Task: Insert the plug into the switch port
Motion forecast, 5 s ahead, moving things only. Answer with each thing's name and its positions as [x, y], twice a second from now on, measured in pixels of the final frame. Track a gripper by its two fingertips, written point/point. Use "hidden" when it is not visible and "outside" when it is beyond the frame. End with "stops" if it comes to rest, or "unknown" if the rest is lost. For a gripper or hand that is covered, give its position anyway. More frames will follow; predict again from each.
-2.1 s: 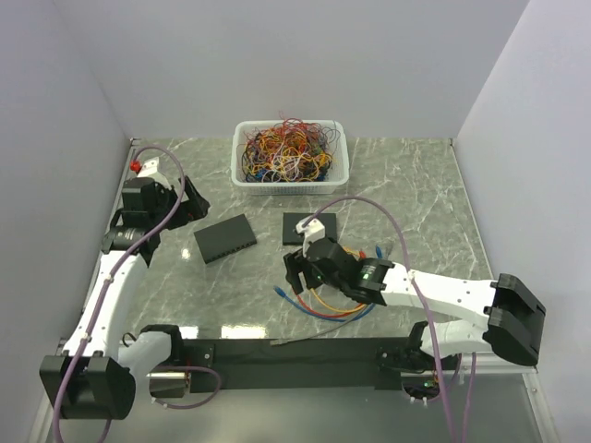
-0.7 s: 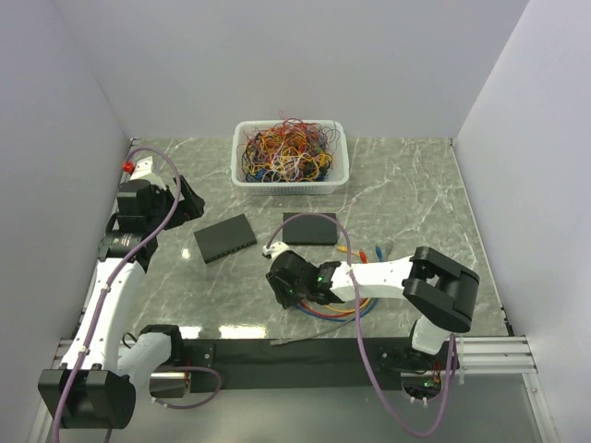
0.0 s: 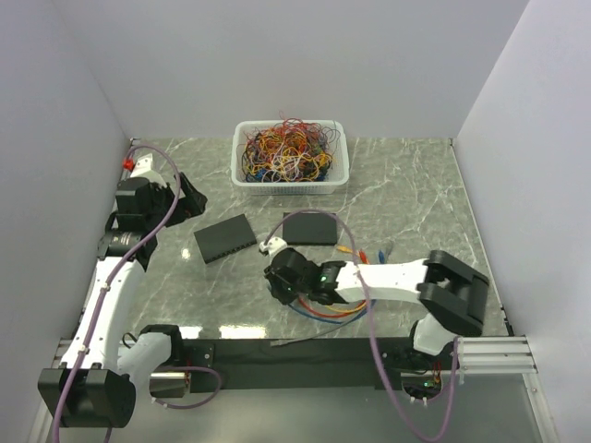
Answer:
blue ethernet cable: [340, 296] [325, 285] [326, 282] [333, 282] [338, 283] [340, 282] [339, 283] [341, 284] [344, 286] stops
gray ethernet cable: [344, 308] [331, 313] [331, 313] [338, 311] [341, 310] [342, 310] [344, 310] [345, 310] [349, 310] stops
robot's left gripper: [176, 207]/[205, 197] [217, 188]/[234, 191] [222, 194]/[237, 197] [204, 200]/[226, 195] [198, 212]/[221, 202] [183, 218]/[208, 206] [183, 226]/[207, 212] [187, 234]/[206, 223] [190, 241]/[209, 230] [180, 241]/[200, 227] [181, 242]/[200, 228]
robot's right gripper: [274, 292]/[275, 291] [261, 258]/[261, 257] [265, 251]/[265, 250] [276, 250]/[277, 249] [283, 245]/[283, 244] [285, 249]/[286, 248] [286, 249]/[287, 248] [290, 247]/[291, 247] [299, 253]/[300, 253] [303, 258]/[304, 258] [303, 258]/[304, 258]

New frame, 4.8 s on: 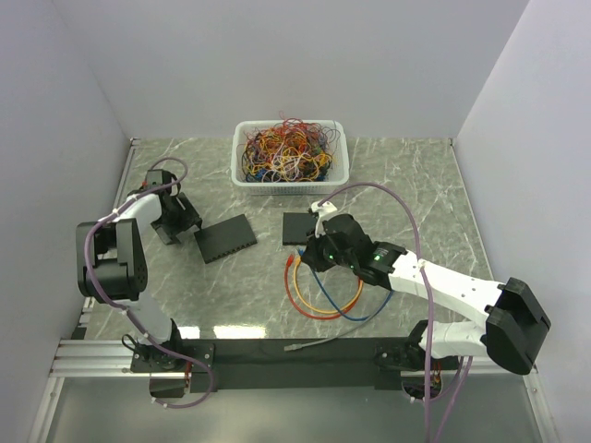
black network switch: [225, 238] [229, 243] [232, 246] stops
blue ethernet cable: [346, 289] [346, 289] [344, 292] [332, 291] [324, 291] [322, 291] [320, 291] stops
gray ethernet cable: [352, 311] [352, 311] [353, 312] [342, 310] [336, 308] stops
robot's left gripper: [180, 242]/[199, 228] [186, 254]/[205, 239] [190, 242]/[209, 226] [203, 228]/[218, 213] [220, 237]/[234, 223] stops
robot's right gripper: [303, 258]/[304, 258] [303, 258]/[304, 258] [295, 273]/[296, 272] [267, 271]/[268, 271] [255, 277]/[256, 276] [254, 279]/[255, 278] [249, 278]/[250, 277] [247, 279]/[248, 278] [249, 276]/[250, 275] stops

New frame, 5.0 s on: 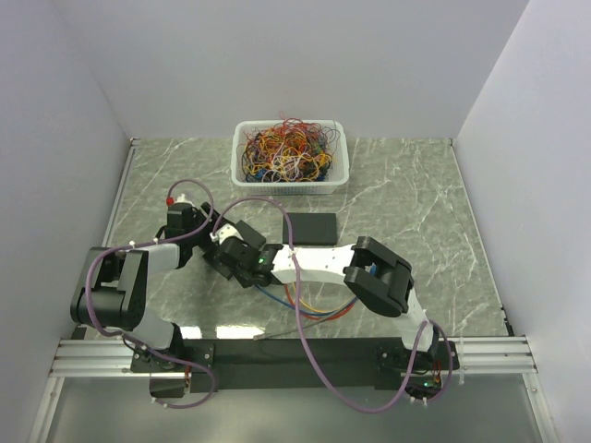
robot's left gripper: [221, 237]/[234, 225] [220, 235]/[232, 224] [222, 232]/[231, 224] [224, 231]/[233, 223] [223, 228]/[232, 221] [222, 225]/[232, 218] [219, 225]/[235, 213] [205, 237]/[226, 221] [196, 235]/[218, 217] [185, 230]/[206, 210] [181, 199]/[208, 184]
robot's right gripper: [246, 274]/[246, 274] [245, 272]/[245, 271] [245, 270]/[246, 269] [246, 268]/[247, 267] [246, 264]/[246, 263] [244, 260]/[245, 259] [241, 260]/[242, 260] [230, 261]/[241, 251] [228, 246]/[243, 233] [256, 288]/[270, 273] [266, 316]/[278, 299]

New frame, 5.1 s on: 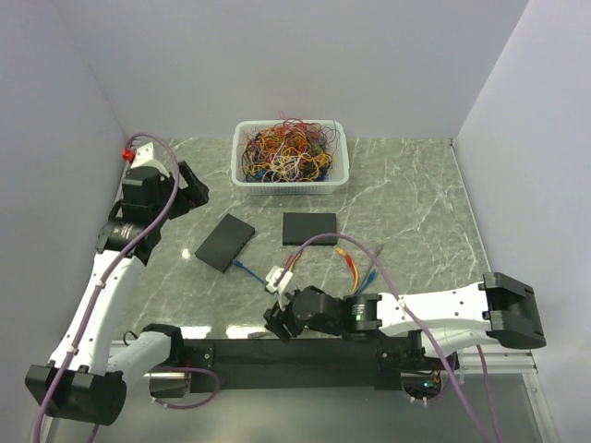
gray ethernet cable: [329, 306] [329, 306] [329, 306] [329, 306] [334, 320] [336, 326] [326, 303] [319, 292] stops
robot's left gripper: [176, 200]/[205, 188] [170, 225]/[200, 214] [168, 225]/[199, 214] [168, 225]/[198, 214] [168, 225]/[198, 214] [175, 219]/[204, 209] [224, 227]/[239, 216] [240, 235]/[253, 226] [250, 240]/[261, 232] [255, 235]/[262, 231] [258, 236]/[261, 234]
robot's right gripper: [266, 325]/[277, 307] [268, 340]/[278, 322] [268, 344]/[278, 326] [263, 343]/[272, 328] [265, 335]/[265, 335] [267, 308]/[267, 308] [270, 269]/[270, 269] [260, 252]/[260, 252] [261, 250]/[261, 250] [266, 248]/[266, 248] [259, 255]/[271, 246]

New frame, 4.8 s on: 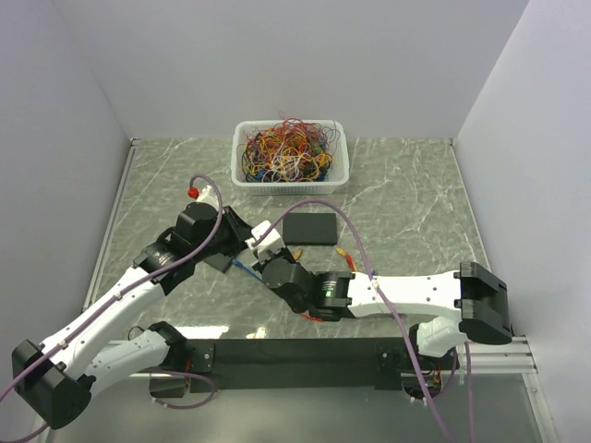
gray ethernet cable: [318, 293] [318, 290] [319, 281] [321, 280] [321, 281] [321, 283] [322, 287] [324, 289] [326, 290] stops
robot's left gripper: [259, 236]/[262, 234] [254, 230]/[257, 229] [260, 221]/[262, 221] [264, 222]/[265, 223] [264, 224]/[266, 225] [265, 226]/[267, 228] [257, 221]/[270, 231] [222, 210]/[244, 208] [212, 214]/[237, 204] [200, 225]/[217, 210] [202, 229]/[217, 215]
robot's right gripper: [266, 251]/[266, 251] [267, 231]/[287, 220] [271, 239]/[274, 231] [270, 244]/[266, 239] [267, 244]/[264, 242] [265, 240]/[263, 240] [264, 240]/[264, 240] [273, 242]/[273, 241] [272, 252]/[273, 251] [271, 252]/[272, 251] [257, 252]/[258, 251]

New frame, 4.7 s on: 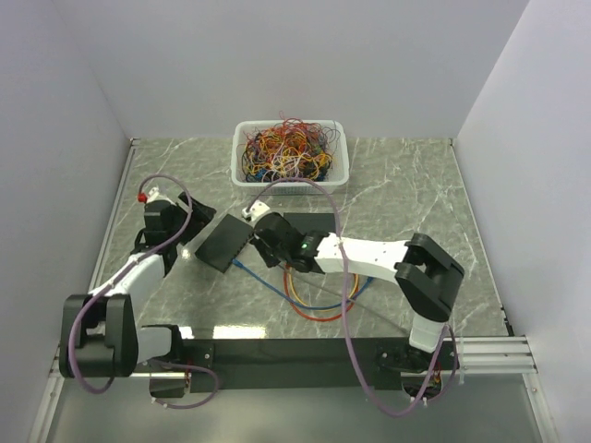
black network switch: [225, 243] [225, 243] [226, 243] [228, 243] [230, 243] [232, 243] [232, 242] [235, 242] [239, 245] stops
robot's left gripper: [197, 225]/[213, 210] [205, 228]/[220, 216] [211, 232]/[224, 220] [217, 231]/[229, 220] [218, 229]/[231, 219] [219, 229]/[232, 218] [220, 227]/[233, 217] [224, 226]/[238, 217] [232, 228]/[246, 220] stops

